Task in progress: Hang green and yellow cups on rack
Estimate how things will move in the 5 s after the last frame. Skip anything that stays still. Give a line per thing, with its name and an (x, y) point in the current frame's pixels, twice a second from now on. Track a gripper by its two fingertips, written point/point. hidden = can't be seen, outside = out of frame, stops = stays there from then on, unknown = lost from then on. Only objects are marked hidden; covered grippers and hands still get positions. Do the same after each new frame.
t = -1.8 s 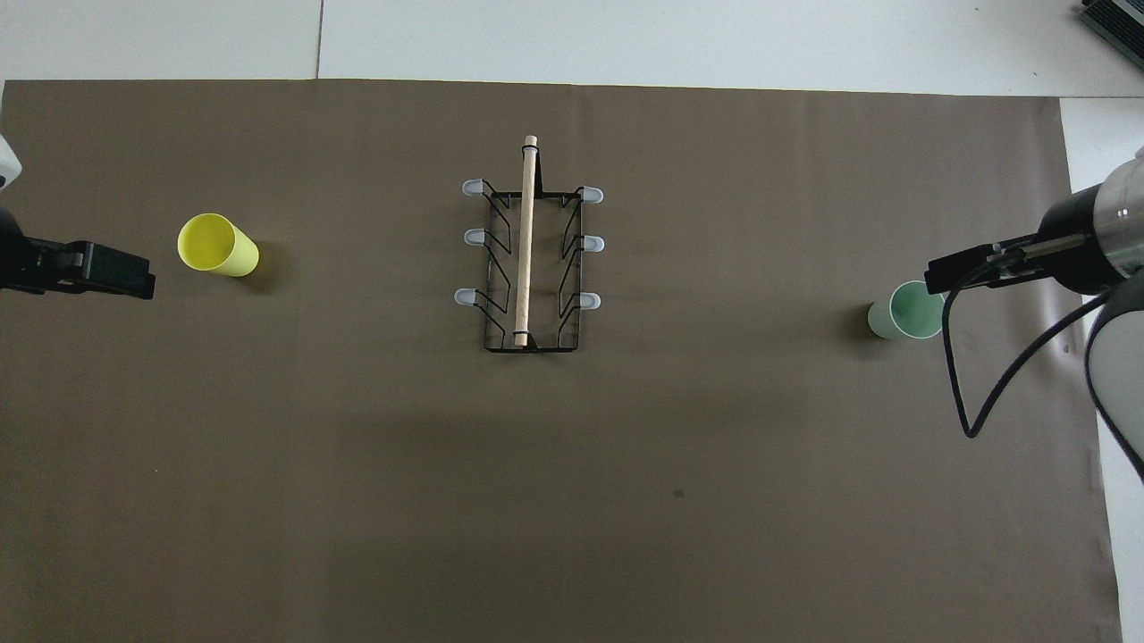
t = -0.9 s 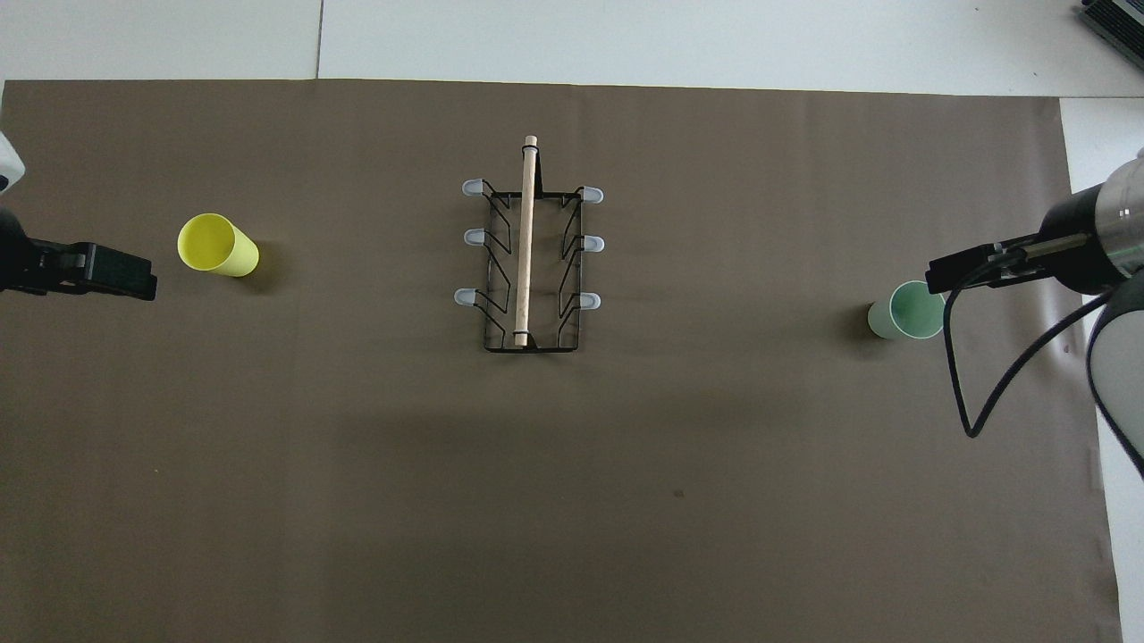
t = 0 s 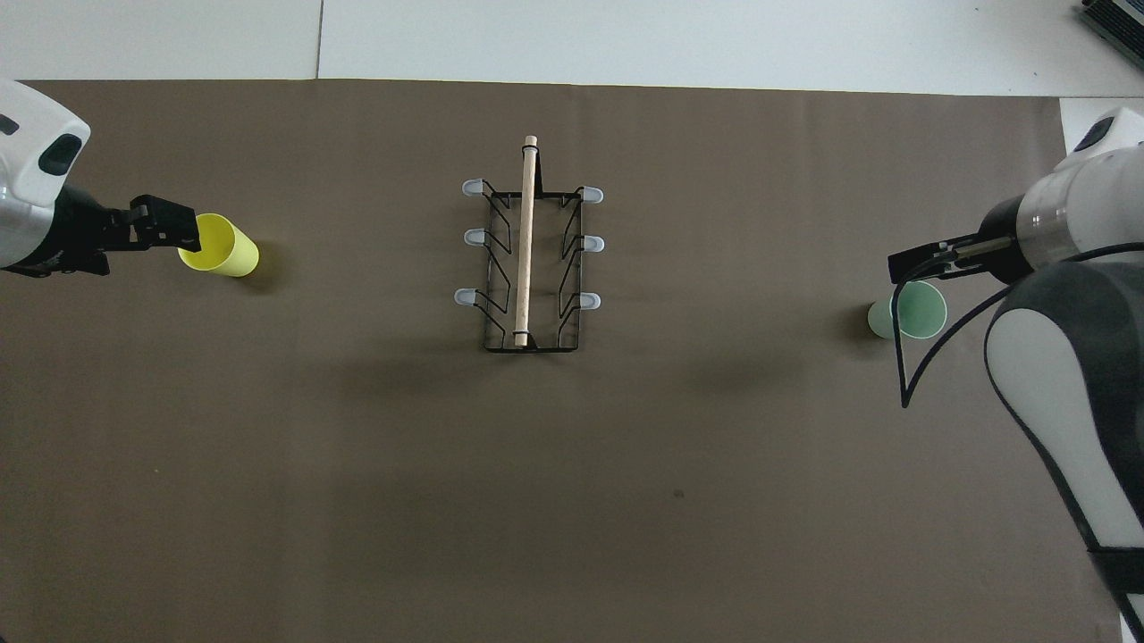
green cup: (906, 313) (906, 313) (906, 313) hidden hidden hidden (906, 313) (909, 310) (919, 306) (928, 302) (934, 298)
robot's left gripper: (191, 241)/(105, 264) (183, 220)/(133, 279) (151, 247)/(147, 321) (135, 244)/(165, 302) (131, 246)/(168, 296) (164, 249)/(201, 298) (167, 245)/(206, 293) (184, 241)/(223, 288) (198, 237)/(237, 283) (205, 230)/(244, 276) (212, 224)/(252, 270)
robot's right gripper: (978, 259)/(896, 272) (956, 240)/(888, 276) (952, 230)/(907, 293) (955, 193)/(962, 270) (867, 225)/(897, 288) (813, 268)/(837, 326) (862, 280)/(877, 339) (875, 276)/(891, 335) (896, 275)/(912, 333) (906, 282)/(918, 321) (911, 277)/(922, 315)

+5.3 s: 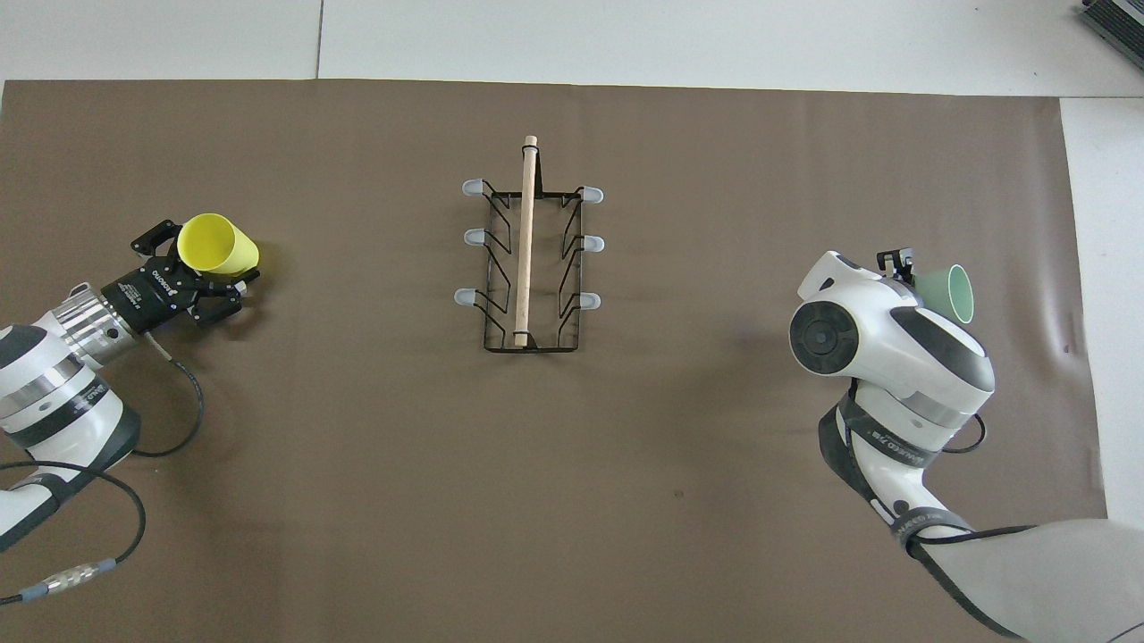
yellow cup: (218, 245) (215, 242) (204, 235) (187, 223) (191, 210) (170, 209) (159, 200) (163, 186) (185, 172) (228, 172) (282, 185)
green cup: (938, 296) (905, 289) (813, 288) (733, 267) (657, 233) (627, 232) (594, 265) (573, 296) stops
robot's left gripper: (213, 222)/(253, 267) (225, 224)/(253, 256) (214, 213)/(239, 252) (200, 193)/(210, 240) (205, 180)/(203, 227) (185, 176)/(168, 220) (178, 158)/(150, 199) (168, 150)/(135, 188) (196, 133)/(159, 170) (226, 121)/(190, 161) (275, 142)/(237, 184)
robot's right gripper: (914, 275)/(919, 316) (890, 275)/(885, 317) (799, 271)/(782, 312) (710, 235)/(684, 274) (642, 199)/(608, 234) (614, 197)/(578, 229) (586, 238)/(551, 270) (563, 255)/(528, 287) (568, 279)/(537, 312) (579, 278)/(538, 321) (603, 248)/(551, 301)

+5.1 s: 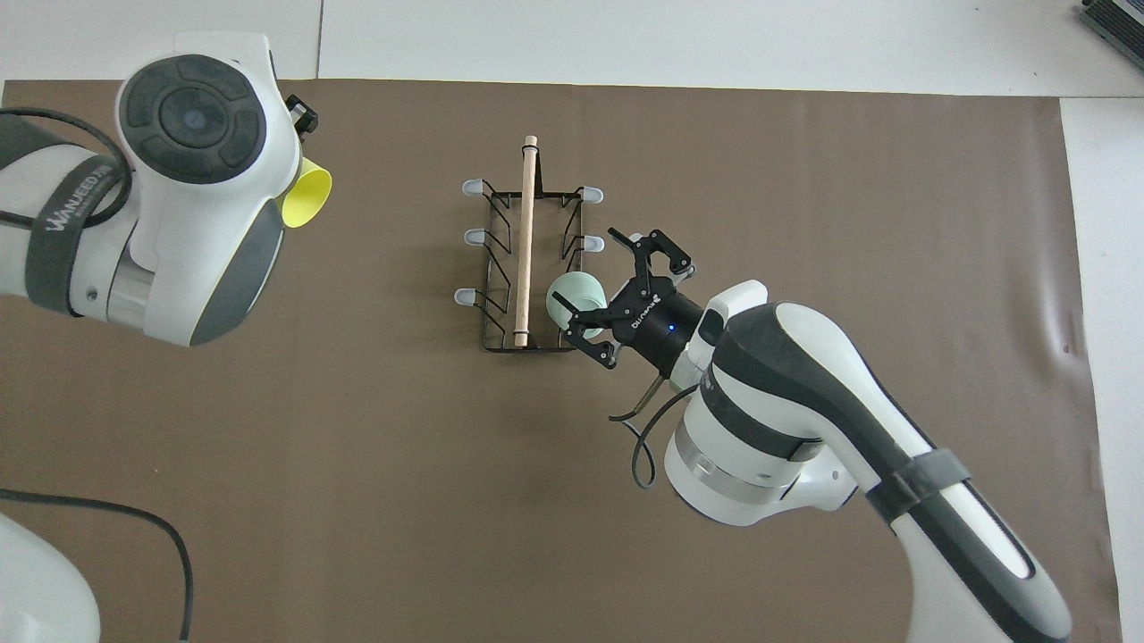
yellow cup: (293, 188) hidden (297, 238) hidden (383, 274) (414, 270) (428, 271) (424, 270) (426, 270) (430, 272) (436, 275)
robot's left gripper: (284, 147)/(246, 191) (290, 193)/(253, 236) (318, 236)/(285, 283) (358, 280)/(332, 331) (379, 245)/(358, 297) (418, 248)/(393, 296) (426, 246)/(398, 291) (423, 247)/(394, 290) (424, 246)/(396, 290) (427, 245)/(401, 291) (433, 249)/(408, 294)
robot's right gripper: (609, 237)/(559, 295) (644, 202)/(616, 271) (697, 199)/(696, 268) (801, 223)/(814, 293) (860, 254)/(876, 331) (913, 288)/(902, 365) (950, 315)/(894, 365) (970, 314)/(909, 358) (998, 315)/(920, 343) (980, 298)/(903, 321) (987, 298)/(908, 320)

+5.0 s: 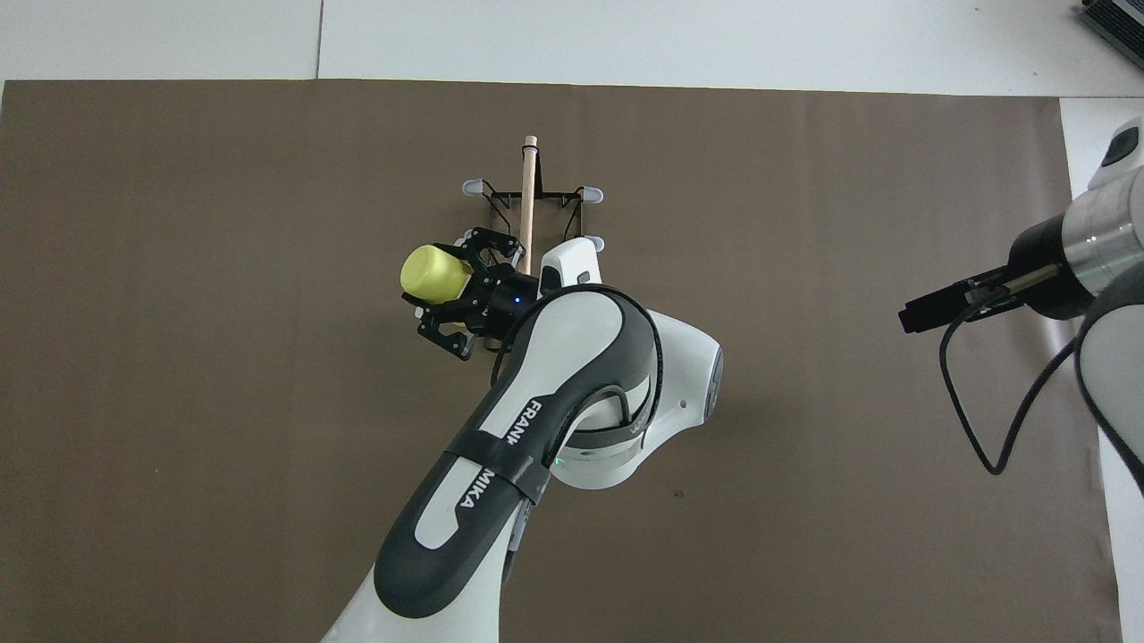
yellow cup: (436, 275) (440, 277) (447, 281) (464, 292) (474, 298) hidden (475, 302) stops
robot's left gripper: (433, 249)/(408, 294) (436, 250)/(411, 296) (446, 255)/(420, 300) (457, 247)/(420, 311) (452, 235)/(415, 301) (338, 164)/(283, 227) (235, 127)/(164, 182) (154, 161)/(62, 183) (165, 267)/(68, 262) (150, 305)/(50, 300) (130, 311)/(29, 302)
robot's right gripper: (987, 298)/(909, 321) (986, 299)/(906, 320) (984, 299)/(905, 320) (988, 299)/(908, 319) (981, 299)/(902, 320) (983, 299)/(904, 320) (983, 299)/(903, 320) (997, 297)/(915, 319) (1016, 295)/(933, 315) (1027, 287)/(943, 307) (1038, 284)/(953, 303)

